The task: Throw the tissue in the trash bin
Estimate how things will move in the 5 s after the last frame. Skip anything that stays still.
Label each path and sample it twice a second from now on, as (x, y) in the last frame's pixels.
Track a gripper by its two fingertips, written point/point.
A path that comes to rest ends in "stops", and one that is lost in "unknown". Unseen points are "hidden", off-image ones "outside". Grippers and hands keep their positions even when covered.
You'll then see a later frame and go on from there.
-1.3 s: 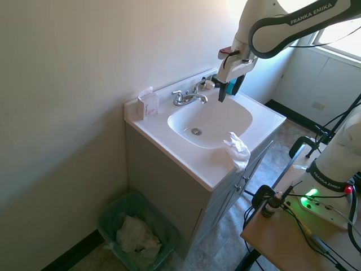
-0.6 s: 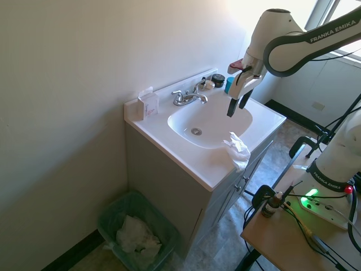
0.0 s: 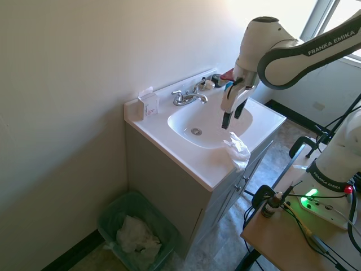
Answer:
white crumpled tissue: (238, 151) (238, 152) (240, 152) (241, 151) (240, 148) (236, 144) (227, 144) (181, 158) (152, 175) (141, 185) (142, 192)
robot gripper with black fingers: (224, 128)/(236, 117) (230, 142)/(241, 130) (231, 153)/(242, 140) (231, 154)/(240, 143) (231, 149)/(236, 141) (229, 144)/(232, 139) (219, 140)/(223, 136) (174, 153)/(177, 148) (147, 169)/(149, 165) (136, 179)/(139, 175) (133, 187)/(141, 179)

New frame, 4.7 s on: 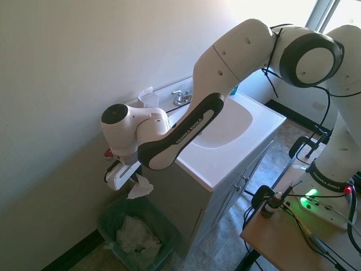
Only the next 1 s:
white crumpled tissue: (140, 187) (142, 195) (142, 221)
robot gripper with black fingers: (135, 181)/(138, 178) (132, 189)/(143, 179) (133, 185)/(148, 170)

